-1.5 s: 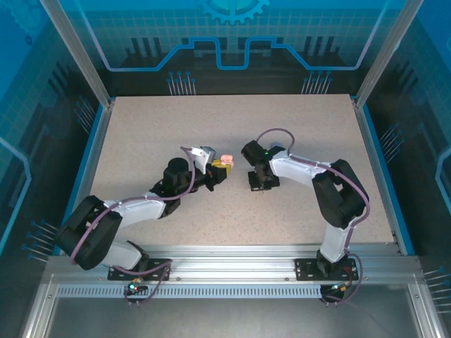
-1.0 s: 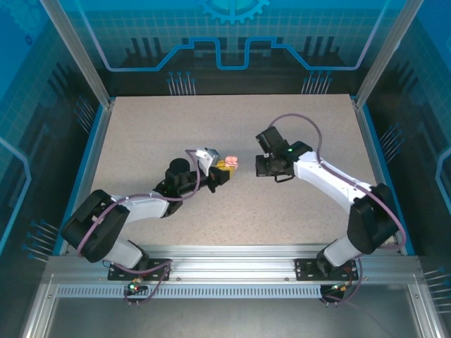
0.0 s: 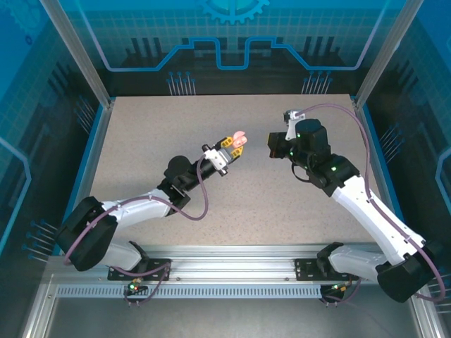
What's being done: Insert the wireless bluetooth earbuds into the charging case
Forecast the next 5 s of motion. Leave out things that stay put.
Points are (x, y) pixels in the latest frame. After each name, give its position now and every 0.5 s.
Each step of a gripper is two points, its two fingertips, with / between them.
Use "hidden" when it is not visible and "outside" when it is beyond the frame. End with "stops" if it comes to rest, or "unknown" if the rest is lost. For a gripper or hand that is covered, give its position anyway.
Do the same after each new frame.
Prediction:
robot's right gripper: (271, 135)/(272, 135) (265, 132)/(265, 132) (256, 133)/(256, 133) (253, 134)/(253, 134) (251, 134)/(251, 134) (250, 134)/(250, 134) (251, 134)/(251, 134) (251, 133)/(251, 133) (249, 135)/(249, 135) stops

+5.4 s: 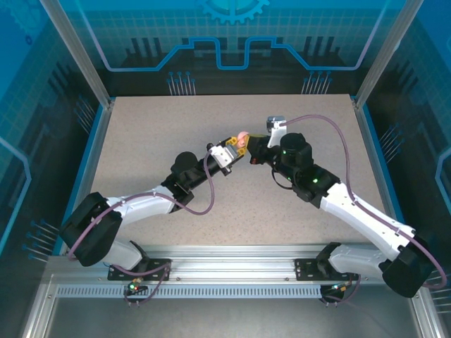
pink charging case: (242, 139) (242, 139) (242, 139) (242, 139) (241, 140) (241, 138) (238, 137) (211, 123) (183, 110) (178, 109) (173, 108)
pink earbud: (244, 140) (247, 139) (245, 139) (244, 140) (242, 142) (242, 140) (241, 138) (214, 124) (186, 110) (181, 109) (177, 108)
robot's left gripper: (241, 141)/(244, 145) (241, 141)/(244, 145) (241, 141)/(244, 145) (241, 141)/(244, 146) (240, 141)/(243, 146) (240, 140)/(244, 145) (237, 138)/(241, 143) (210, 126)/(214, 130) (182, 113)/(188, 115) (170, 110)/(176, 112) (168, 109)/(174, 111)
robot's right gripper: (250, 137)/(250, 137) (253, 135)/(253, 135) (251, 135)/(251, 135) (249, 136)/(249, 136) (247, 138)/(248, 138) (244, 137)/(252, 136) (250, 132)/(267, 132) (244, 156)/(262, 156) (197, 176)/(208, 172) (185, 184)/(193, 180) (183, 185)/(190, 181)

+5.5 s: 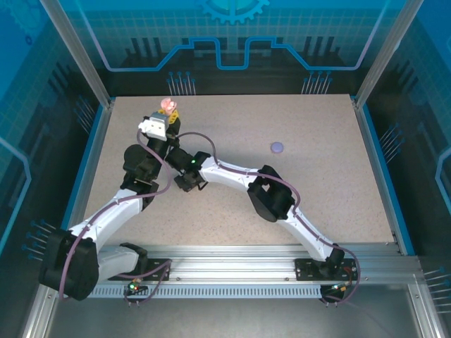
pink charging case: (168, 106) (169, 107) (184, 115) (199, 125) (206, 132) (213, 139) (216, 141) (216, 140) (217, 141) (223, 141) (232, 136)
pink earbud: (172, 106) (172, 107) (188, 116) (202, 126) (209, 133) (216, 140) (219, 142) (219, 141) (221, 142) (226, 143) (236, 138)
robot's left gripper: (168, 109)/(174, 111) (168, 110)/(174, 111) (177, 115)/(183, 117) (213, 141)/(217, 144) (216, 143)/(220, 146) (215, 144)/(219, 147) (215, 144)/(219, 147) (215, 143)/(219, 146) (215, 143)/(219, 146) (222, 147)/(226, 151) (231, 136)/(235, 141)
robot's right gripper: (186, 185)/(190, 182) (196, 187)/(198, 186) (227, 183)/(229, 183) (251, 189)/(252, 188) (251, 191)/(255, 190) (250, 193)/(255, 191) (250, 193)/(256, 191) (251, 193)/(255, 192) (253, 189)/(255, 189) (258, 164)/(260, 164) (265, 137)/(266, 136)

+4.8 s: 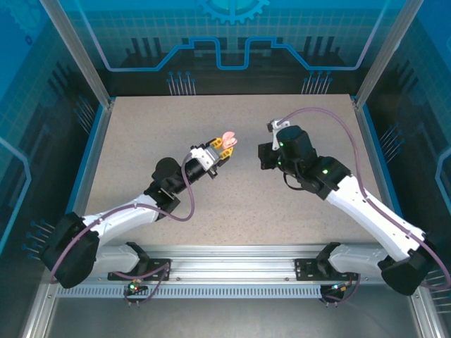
pink charging case: (228, 140) (236, 134) (240, 134) (240, 134) (240, 134) (240, 134) (240, 134) (241, 134) (241, 133) (240, 138) (240, 149)
pink earbud: (232, 142) (240, 136) (243, 136) (243, 137) hidden hidden hidden hidden (243, 136) (243, 140) (243, 151)
pink earbud: hidden hidden (247, 132) (241, 132) (240, 132) (239, 132) (239, 133) (239, 133) (240, 133) (239, 137) (239, 149)
robot's left gripper: (227, 142)/(231, 147) (236, 135)/(239, 140) (238, 135)/(242, 140) (239, 136)/(243, 142) (240, 136)/(243, 141) (240, 136)/(243, 141) (239, 135)/(243, 141) (240, 136)/(243, 141) (240, 136)/(244, 141) (239, 137)/(243, 142) (237, 151)/(240, 155)
robot's right gripper: (262, 147)/(263, 147) (267, 131)/(269, 131) (251, 132)/(252, 131) (244, 131)/(246, 131) (245, 132)/(246, 132) (244, 131)/(245, 131) (243, 134)/(243, 133) (239, 139)/(244, 136) (235, 142)/(250, 132) (261, 124)/(278, 120) (252, 135)/(269, 135)

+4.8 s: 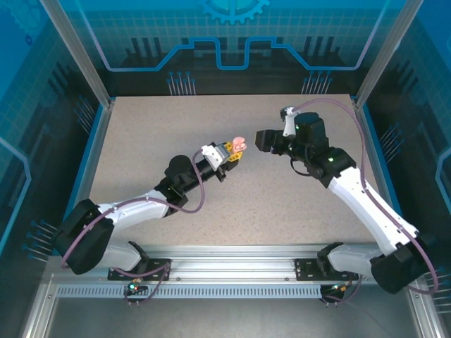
pink charging case: (239, 145) (242, 154) (244, 157) (245, 156) (245, 157) hidden hidden hidden hidden hidden (235, 152)
pink earbud: (242, 147) (244, 156) (247, 159) (247, 158) hidden hidden hidden hidden hidden hidden hidden
pink earbud: (238, 145) (241, 154) (243, 157) (243, 156) hidden hidden hidden hidden hidden hidden hidden
robot's left gripper: (237, 147)/(241, 152) (240, 157)/(243, 161) (243, 159)/(246, 163) (243, 158)/(246, 163) (243, 158)/(246, 162) (243, 157)/(246, 161) (238, 149)/(242, 150) (236, 149)/(240, 148) (240, 152)/(244, 150) (239, 155)/(242, 153) (231, 155)/(239, 152)
robot's right gripper: (259, 135)/(276, 135) (241, 133)/(257, 132) (226, 140)/(242, 138) (233, 146)/(249, 144) (240, 145)/(256, 143) (271, 144)/(289, 148) (283, 162)/(300, 167) (283, 164)/(300, 169) (283, 164)/(300, 169) (283, 163)/(301, 167) (284, 159)/(301, 163)

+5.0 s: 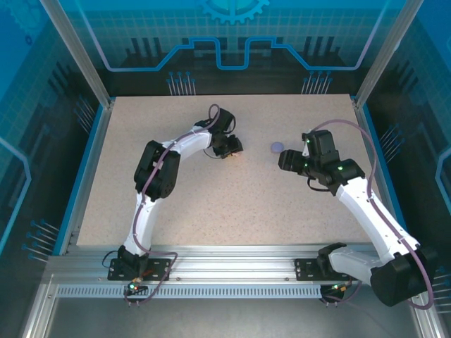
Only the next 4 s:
robot's left gripper: (231, 155)/(239, 152) (222, 152)/(234, 149) (195, 129)/(219, 127) (171, 132)/(197, 139) (147, 162)/(173, 165) (154, 157)/(178, 161) (154, 161)/(177, 164) (147, 157)/(170, 157) (147, 157)/(170, 157)
robot's right gripper: (284, 159)/(301, 163) (284, 157)/(302, 161) (286, 154)/(312, 159) (299, 142)/(326, 149) (300, 148)/(326, 148) (296, 161)/(320, 160) (293, 157)/(317, 154) stops

